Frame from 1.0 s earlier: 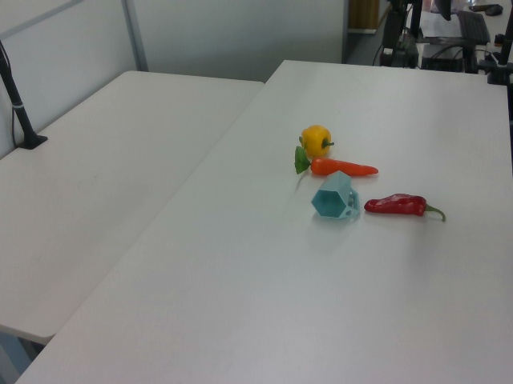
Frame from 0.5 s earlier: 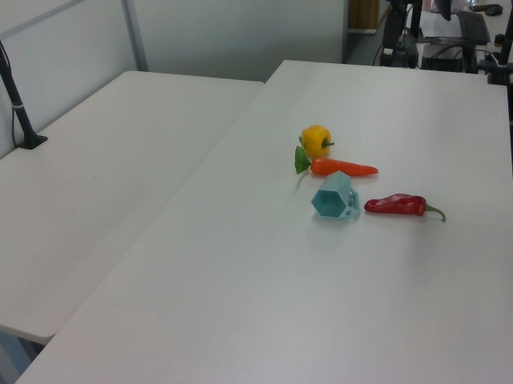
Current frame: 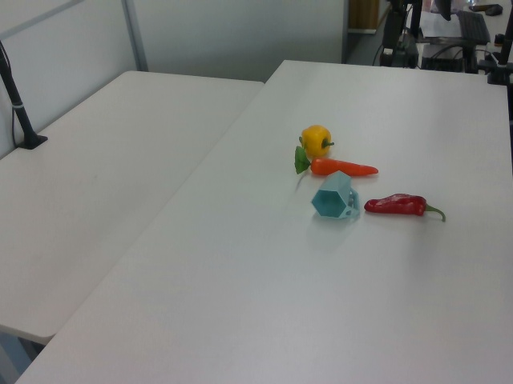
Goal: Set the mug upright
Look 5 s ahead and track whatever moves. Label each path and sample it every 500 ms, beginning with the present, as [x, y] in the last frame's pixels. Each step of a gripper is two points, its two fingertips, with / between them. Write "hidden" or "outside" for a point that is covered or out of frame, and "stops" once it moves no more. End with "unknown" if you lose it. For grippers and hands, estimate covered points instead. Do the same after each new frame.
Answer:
light blue hexagonal mug: [335, 196] [335, 196] [335, 196] [335, 196] [335, 196] [335, 196] [335, 196] [335, 196] [335, 196] [339, 191] [339, 180]
robot gripper: [386, 65]/[398, 52] [386, 65]/[398, 52] [386, 65]/[398, 52] [386, 68]/[398, 55] [374, 78]/[388, 62] [343, 128]/[362, 102] [314, 183]/[332, 154] [310, 204]/[327, 177] [325, 205]/[332, 188] [334, 199]/[338, 185] [335, 184]/[338, 171]

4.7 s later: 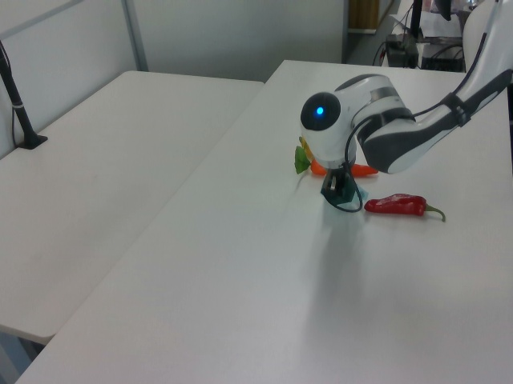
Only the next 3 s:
light blue hexagonal mug: [343, 185] [336, 176] [330, 170] [327, 182] [327, 192] stops
robot gripper: [338, 193]/[341, 179] [332, 177]/[335, 165] [325, 163]/[329, 153] [322, 173]/[327, 163] [327, 177]/[333, 163] [342, 143]/[352, 128] [375, 78]/[386, 64]

